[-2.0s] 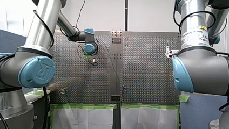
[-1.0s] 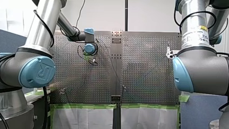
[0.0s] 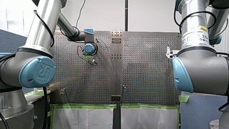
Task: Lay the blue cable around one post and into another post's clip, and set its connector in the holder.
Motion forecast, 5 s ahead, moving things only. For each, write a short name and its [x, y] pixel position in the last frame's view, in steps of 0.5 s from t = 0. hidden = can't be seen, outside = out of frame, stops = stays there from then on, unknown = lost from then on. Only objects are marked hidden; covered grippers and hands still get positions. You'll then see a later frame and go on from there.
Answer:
robot's left gripper: [95, 48] [93, 47] [91, 48] [90, 39] [93, 32] [94, 28] [95, 24] [93, 23] [94, 30] [93, 33] [90, 34]

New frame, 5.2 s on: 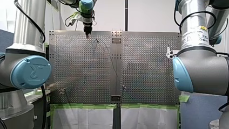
robot's left gripper: [89, 34] [85, 30] [85, 30] [85, 30] [85, 29] [85, 30] [89, 36] [93, 43] [96, 48] [98, 53] [97, 59]

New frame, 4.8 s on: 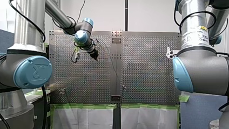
robot's left gripper: [97, 57] [96, 62] [93, 68] [91, 76] [89, 89] [92, 86] [91, 83] [91, 78] [89, 75] stops

